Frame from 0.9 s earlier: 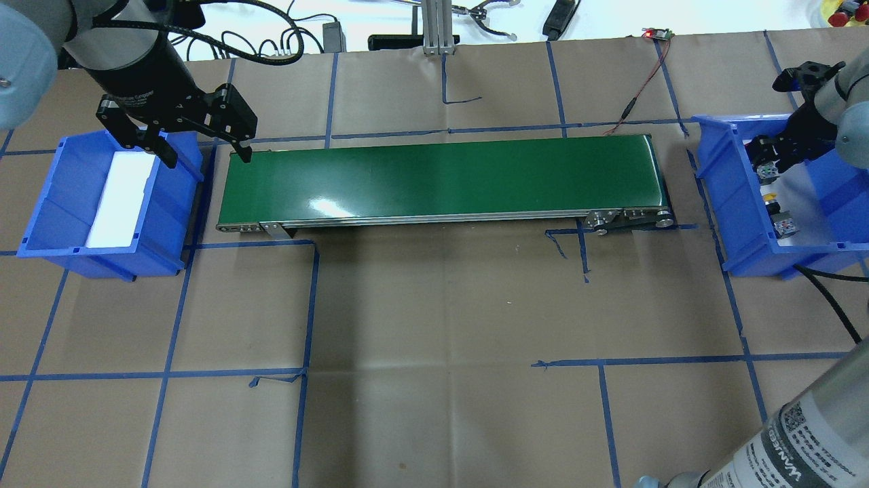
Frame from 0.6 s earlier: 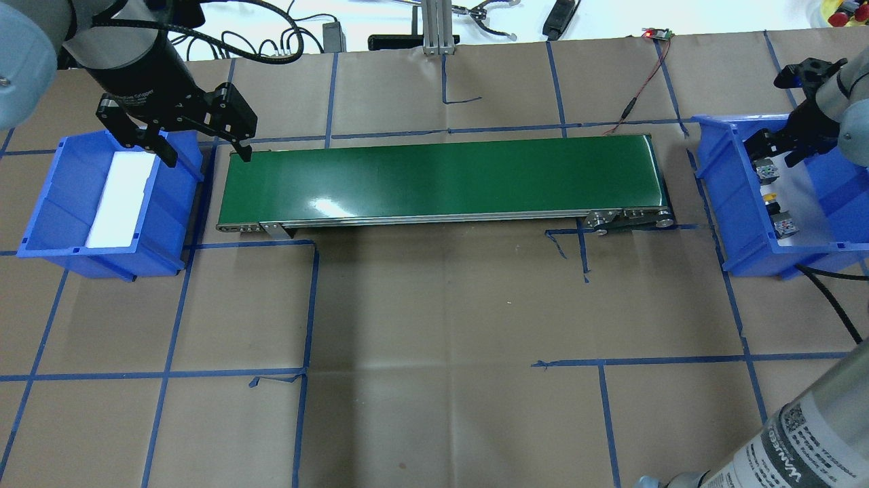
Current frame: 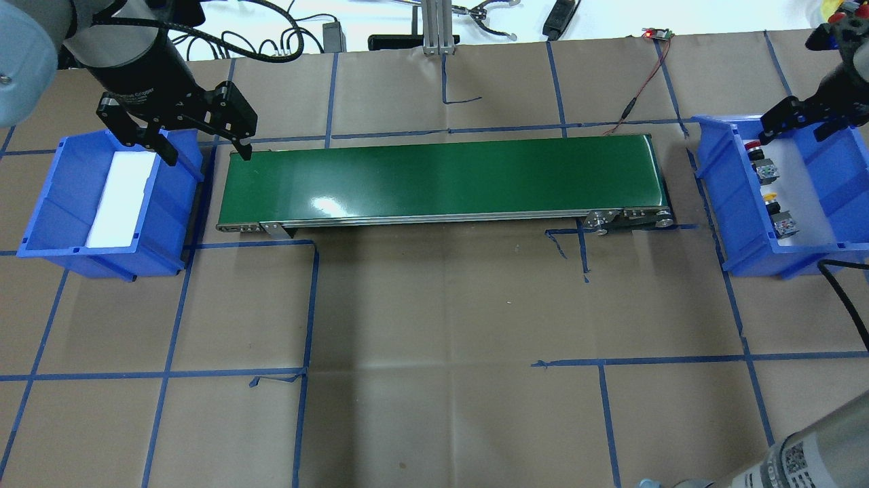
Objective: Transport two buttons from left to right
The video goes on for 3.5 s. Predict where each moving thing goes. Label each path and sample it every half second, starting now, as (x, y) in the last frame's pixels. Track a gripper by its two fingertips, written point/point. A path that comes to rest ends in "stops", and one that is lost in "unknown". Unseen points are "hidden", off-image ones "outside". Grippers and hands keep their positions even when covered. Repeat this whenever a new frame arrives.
robot's right gripper: (765, 137)/(817, 134) (725, 86)/(788, 89) (598, 105)/(664, 99) (568, 149)/(638, 142) (574, 177)/(645, 171) stops

